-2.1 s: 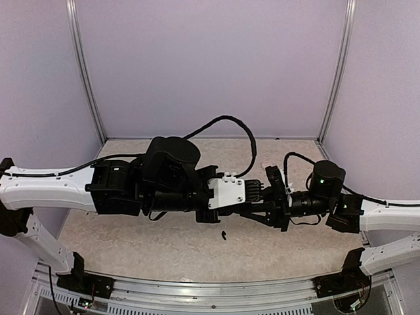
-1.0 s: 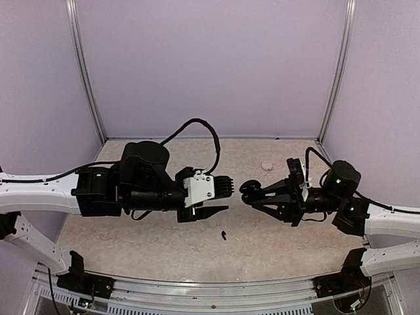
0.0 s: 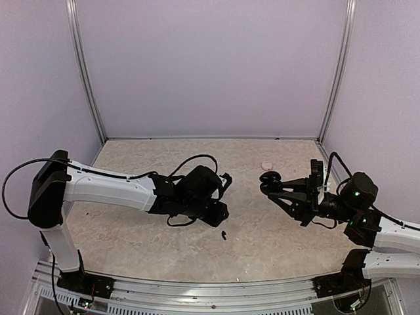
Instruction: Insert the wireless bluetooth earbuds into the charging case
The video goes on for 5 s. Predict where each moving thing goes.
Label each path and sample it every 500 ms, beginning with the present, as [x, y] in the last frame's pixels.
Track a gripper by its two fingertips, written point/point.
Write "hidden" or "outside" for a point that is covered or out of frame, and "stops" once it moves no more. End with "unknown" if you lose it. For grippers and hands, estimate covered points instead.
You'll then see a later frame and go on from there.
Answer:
black charging case: [270, 184] [270, 185] [270, 185] [269, 185] [267, 187] [267, 187] [263, 189] [261, 189] stops
black earbud: [224, 235] [224, 235] [224, 235] hidden hidden [213, 186] [223, 167] [242, 178] [255, 186] hidden hidden
robot's left gripper: [219, 212]/[227, 216] [216, 225]/[222, 228] [221, 231]/[227, 234] [222, 232]/[225, 233] [218, 225]/[220, 227] [211, 179]/[214, 181] [220, 155]/[223, 159] [245, 177]/[248, 182] [252, 180]/[255, 185] [255, 181]/[258, 186] [258, 183]/[260, 188]
robot's right gripper: [270, 194]/[271, 187] [269, 195]/[270, 188] [269, 196]/[270, 189] [269, 196]/[270, 189] [267, 197]/[268, 190] [267, 197]/[267, 189] [264, 201]/[264, 194] [262, 200]/[260, 193] [261, 200]/[258, 194] stops

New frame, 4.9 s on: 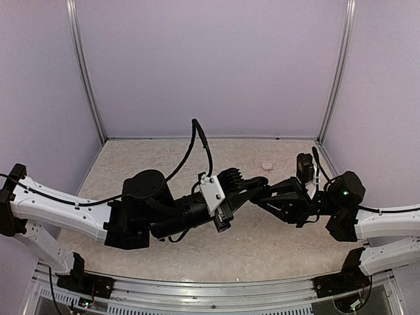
black earbud: hidden hidden hidden hidden [259, 192] [257, 194] [255, 196] [253, 193] [251, 188] [249, 185] [252, 188]
robot's left gripper: [258, 183]/[260, 188] [258, 182]/[260, 187] [256, 187]/[259, 192] [254, 188]/[257, 194] [253, 188]/[256, 194] [253, 191]/[254, 196] [250, 195]/[251, 198] [248, 191]/[249, 192] [246, 186]/[246, 187] [245, 179]/[245, 179] [248, 185]/[248, 185]

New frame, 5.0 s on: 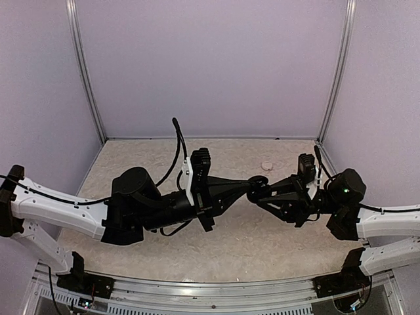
robot's left gripper: [249, 185]/[249, 185] [250, 187]/[250, 188] [251, 191]/[251, 191] [249, 185]/[254, 194] [231, 176]/[240, 190] [237, 178]/[251, 199] [237, 176]/[249, 194] [237, 174]/[250, 191] [236, 172]/[249, 189] [232, 169]/[246, 185] [227, 167]/[239, 196]

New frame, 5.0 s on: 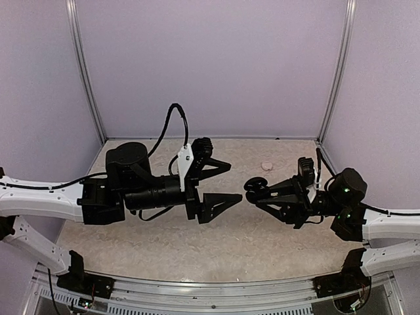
black charging case: [257, 190] [255, 190] [254, 192] [254, 195] [240, 192] [222, 187] [220, 183] [218, 180] [230, 173] [237, 170] [237, 171]
robot's left gripper: [229, 167]/[240, 197] [247, 177]/[255, 208] [250, 183]/[257, 215] [249, 189]/[255, 221] [221, 175]/[232, 209] [167, 144]/[195, 163] [151, 147]/[178, 156] [149, 151]/[176, 160] [146, 152]/[172, 160] [147, 150]/[173, 153] [146, 140]/[170, 136]
robot's right gripper: [258, 203]/[256, 195] [256, 203]/[254, 196] [256, 204]/[254, 196] [254, 205]/[252, 198] [244, 194]/[244, 189] [221, 193]/[223, 191] [207, 186]/[210, 186] [211, 189]/[214, 188] [236, 171]/[239, 172] [240, 168]/[250, 169] [253, 144]/[271, 143]

